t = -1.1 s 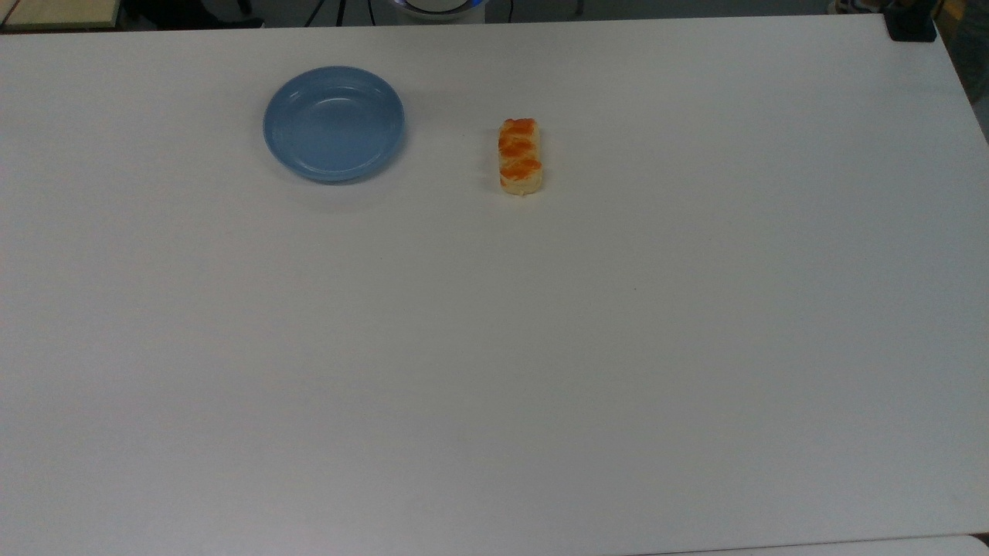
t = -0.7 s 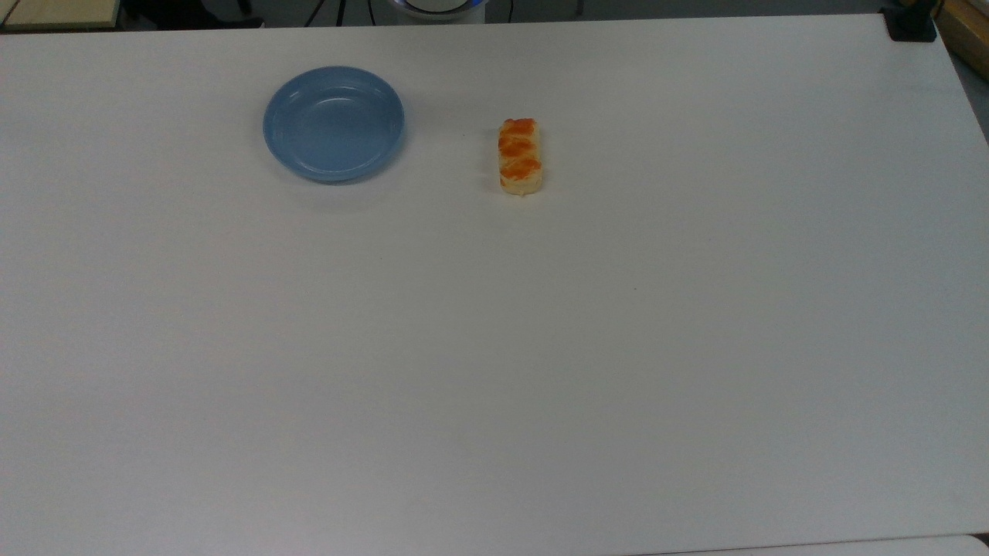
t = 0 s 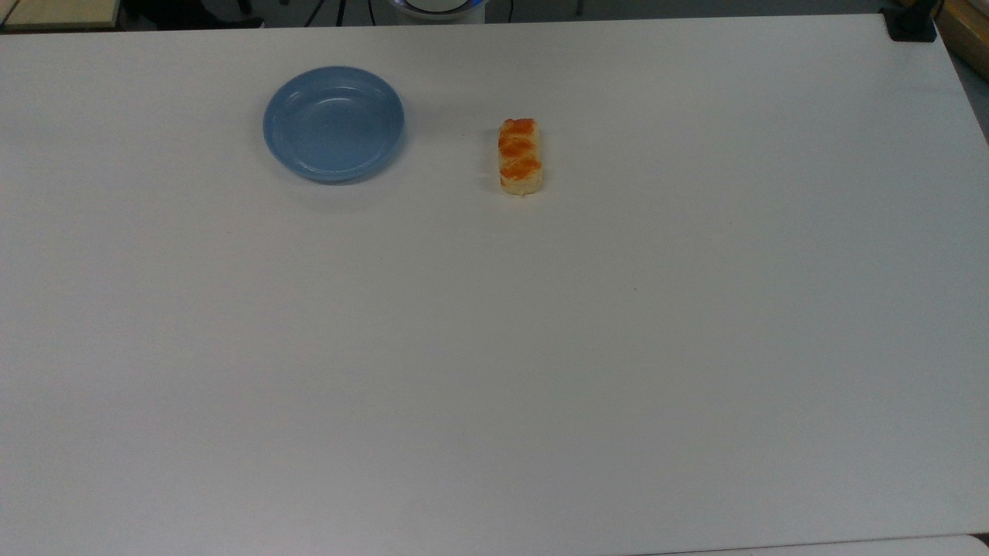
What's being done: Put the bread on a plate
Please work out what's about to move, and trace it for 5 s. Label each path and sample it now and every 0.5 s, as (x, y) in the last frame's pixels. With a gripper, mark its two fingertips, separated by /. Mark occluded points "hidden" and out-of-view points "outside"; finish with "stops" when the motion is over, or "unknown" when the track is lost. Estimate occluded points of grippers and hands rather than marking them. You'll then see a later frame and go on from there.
black two-finger gripper: outside outside (198, 8)/(295, 15) (264, 44)/(358, 49) (358, 79)/(446, 88) (427, 110)/(508, 121) (474, 141)/(548, 150) (482, 155)/(552, 160) (485, 160)/(552, 164) (504, 164)/(534, 164) (493, 156)/(524, 156)

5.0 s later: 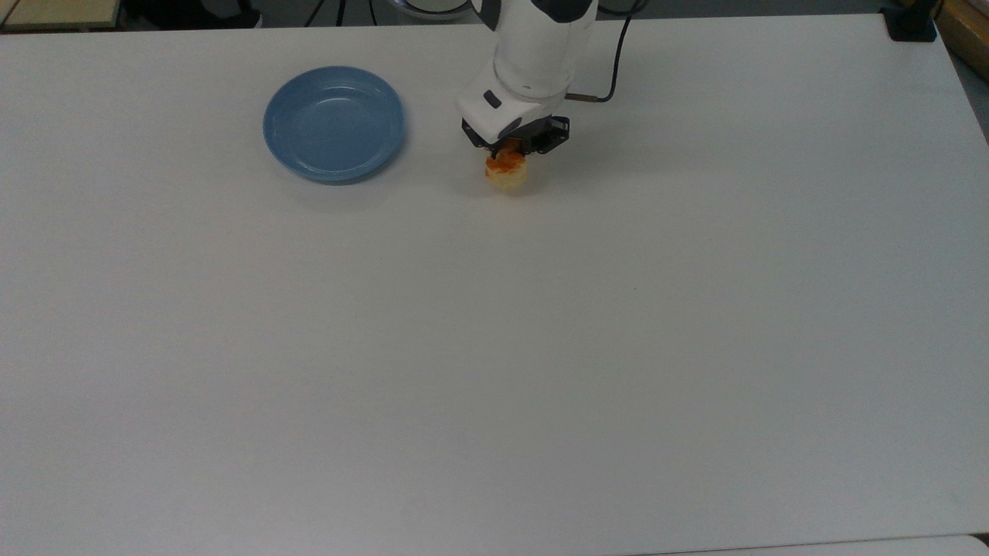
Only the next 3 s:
golden bread roll: (510, 151) (416, 145) (342, 135) (341, 126) (352, 128) stops
black two-finger gripper: (493, 156)/(524, 156) (398, 149)/(430, 151) (323, 139)/(359, 143) (313, 127)/(362, 132) (304, 118)/(377, 125) (292, 111)/(376, 124) (331, 110)/(419, 122)

